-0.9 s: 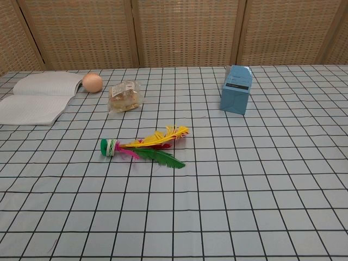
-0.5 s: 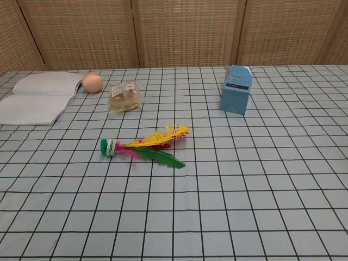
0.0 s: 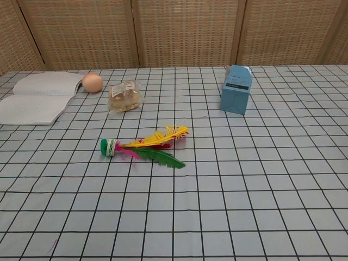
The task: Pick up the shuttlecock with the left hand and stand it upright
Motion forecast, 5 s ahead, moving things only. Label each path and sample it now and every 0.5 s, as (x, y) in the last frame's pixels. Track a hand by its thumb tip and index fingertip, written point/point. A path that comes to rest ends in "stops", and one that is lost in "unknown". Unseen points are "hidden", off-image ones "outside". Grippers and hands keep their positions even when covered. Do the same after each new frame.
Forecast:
colorful feather shuttlecock: (146, 147) (146, 147) (146, 147) (146, 147) (146, 147) (146, 147) (146, 147) (146, 148) (146, 149) (145, 148) (146, 138)
left robot hand: outside outside (112, 117)/(125, 89) (128, 118)/(138, 93) (145, 126)/(152, 105) (151, 138)/(157, 118) (152, 144)/(158, 125) (150, 150)/(156, 133) (148, 155)/(153, 141) (145, 153)/(149, 145) (144, 145)/(146, 138)

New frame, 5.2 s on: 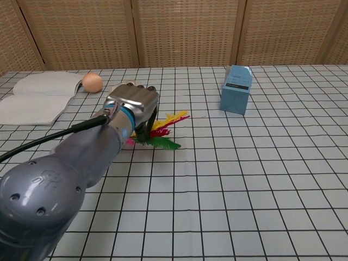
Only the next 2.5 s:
colorful feather shuttlecock: (146, 133) (141, 109) (130, 92) (103, 99) (89, 110) (76, 115)
left robot hand: (144, 141)/(146, 135) (132, 120)/(133, 114) (119, 108)/(120, 101) (95, 112)/(93, 106) (80, 124)/(78, 118) (73, 133)/(77, 99)

